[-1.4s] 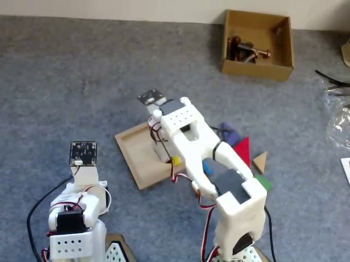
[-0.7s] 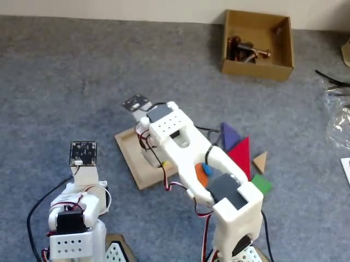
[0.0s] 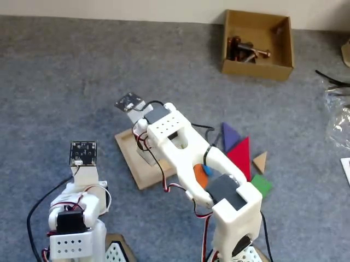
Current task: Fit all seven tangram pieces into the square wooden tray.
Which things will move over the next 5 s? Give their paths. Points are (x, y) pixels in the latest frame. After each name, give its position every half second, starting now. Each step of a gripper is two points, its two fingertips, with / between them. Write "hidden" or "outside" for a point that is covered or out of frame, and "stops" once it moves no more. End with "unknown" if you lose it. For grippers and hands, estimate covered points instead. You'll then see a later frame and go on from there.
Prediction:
right gripper: (155, 158)/(176, 142) (158, 152)/(178, 138) (162, 146)/(180, 134) (166, 141)/(182, 132) (172, 137)/(184, 130) (176, 137)/(186, 131) (173, 141)/(182, 136) (166, 147)/(174, 141) (158, 151)/(165, 145) (151, 153)/(158, 148) (145, 151)/(151, 146)

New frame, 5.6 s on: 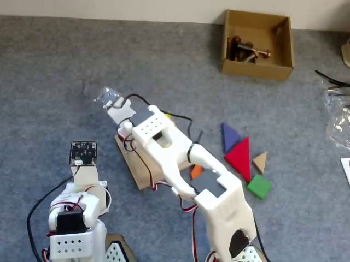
large yellow triangle: (156, 134) hidden (154, 134) (154, 134) (150, 135) stops
right gripper: (138, 148)/(144, 142) (136, 140)/(142, 134) (162, 134)/(169, 129) (171, 140)/(178, 136) (168, 146)/(175, 142) (163, 146)/(170, 141) (177, 141)/(184, 137) (203, 141)/(212, 138) (218, 162)/(228, 158) (223, 166)/(235, 162) (237, 164)/(252, 162)

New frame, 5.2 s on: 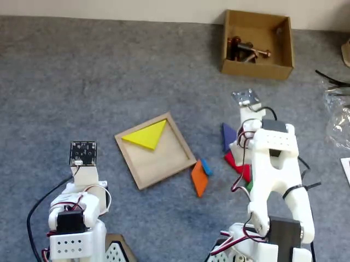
right gripper: (242, 163)/(258, 162) (251, 163)/(269, 163) (235, 160)/(256, 162) (225, 161)/(248, 162) (226, 156)/(250, 159) (230, 156)/(254, 160) (231, 156)/(255, 160) (231, 156)/(256, 160) (228, 156)/(254, 159) (226, 160)/(254, 162) (226, 159)/(254, 162)

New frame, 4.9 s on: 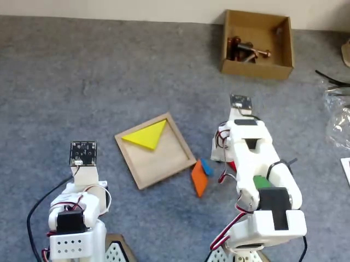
large red triangle: (241, 158) (241, 159) (242, 160) (242, 160) (244, 150) (228, 151) (217, 152) hidden (204, 143) stops
right gripper: (226, 159)/(254, 162) (227, 158)/(253, 161) (228, 158)/(252, 160) (228, 158)/(252, 160) (230, 147)/(253, 150) (214, 152)/(238, 151) (198, 154)/(221, 148) (184, 153)/(207, 145) (192, 154)/(210, 140) (194, 154)/(209, 138) (194, 154)/(207, 136)

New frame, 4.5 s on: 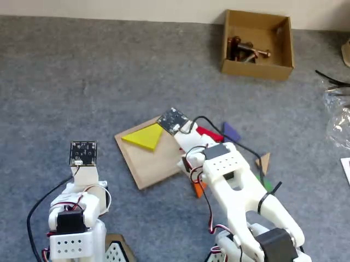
large red triangle: (203, 142) (202, 142) (201, 141) (201, 141) (202, 141) (201, 141) (193, 146) (183, 151) (173, 157) (171, 158) (166, 158)
right gripper: (194, 154)/(209, 138) (194, 154)/(207, 136) (194, 155)/(206, 135) (195, 155)/(207, 136) (195, 155)/(207, 136) (195, 155)/(207, 136) (187, 159)/(198, 140) (177, 165)/(188, 145) (168, 170)/(177, 150) (166, 172)/(176, 151) (160, 170)/(175, 153)

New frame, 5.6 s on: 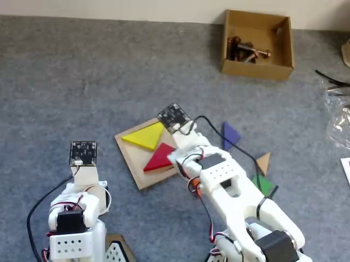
large red triangle: (165, 158) (165, 158) (165, 158) (165, 158) (163, 158) (163, 158) (159, 158) stops
right gripper: (179, 164)/(192, 152) (192, 161)/(201, 153) (194, 160)/(201, 154) (192, 163)/(199, 158) (190, 165)/(196, 160) (190, 166)/(197, 161) (186, 168)/(193, 163) (184, 176)/(191, 170) (184, 181)/(189, 175) (188, 179)/(194, 173) (196, 180)/(202, 174)

